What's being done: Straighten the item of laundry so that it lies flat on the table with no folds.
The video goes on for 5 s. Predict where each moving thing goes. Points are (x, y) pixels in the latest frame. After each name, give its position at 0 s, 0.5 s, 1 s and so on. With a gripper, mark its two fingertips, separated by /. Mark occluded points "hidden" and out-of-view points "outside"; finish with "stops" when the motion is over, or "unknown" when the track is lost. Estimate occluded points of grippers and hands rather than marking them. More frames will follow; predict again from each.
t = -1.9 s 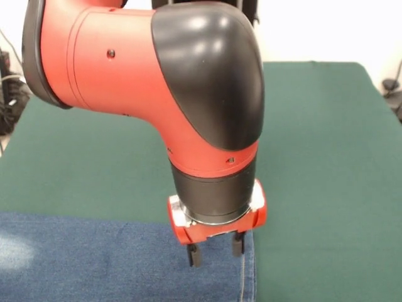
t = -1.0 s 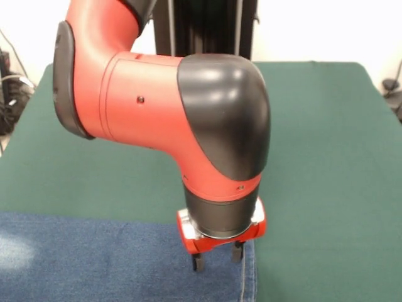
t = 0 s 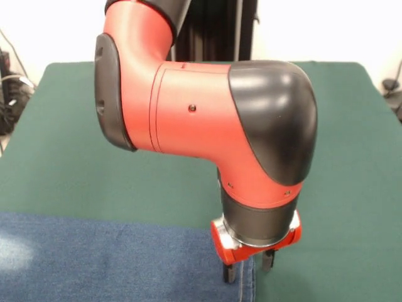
blue jeans: (122, 262) (122, 262) (122, 261) (121, 259) (121, 259) (121, 259) (121, 258) (120, 254) (116, 248) (111, 238) (110, 229)
gripper: (264, 269)/(237, 278) (262, 273)/(235, 282) (247, 260)/(234, 265) (233, 252)/(233, 252) (234, 253)/(234, 253) (236, 255)/(236, 255) (241, 253)/(241, 253) (243, 247)/(243, 247) (244, 232)/(244, 232) (246, 212)/(246, 212) (258, 196)/(258, 196)

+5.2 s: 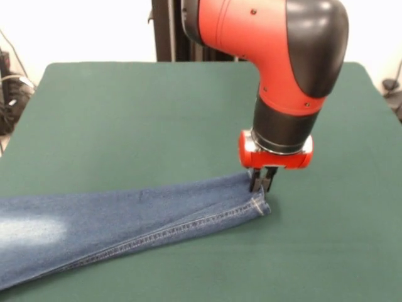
blue jeans: (111, 226) (114, 221) (118, 216) (124, 212) (127, 211) (130, 210) (136, 208) (146, 204) (154, 200) (160, 197) (161, 195)
gripper: (261, 192)/(261, 192) (276, 183)/(276, 183) (290, 170)/(290, 170) (310, 161)/(310, 161) (325, 158)/(325, 158) (339, 149)/(339, 149) (356, 138)/(356, 138) (389, 124)/(389, 124) outside outside outside

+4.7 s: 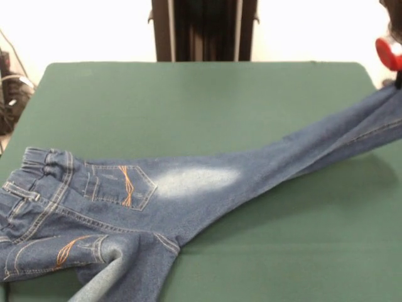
blue jeans: (161, 195) (161, 196) (165, 205) stops
gripper: outside (401, 82)/(401, 82) outside/(393, 86) outside/(398, 87) (379, 85)/(354, 96) (248, 92)/(221, 99) (85, 85)/(50, 86) outside outside outside outside

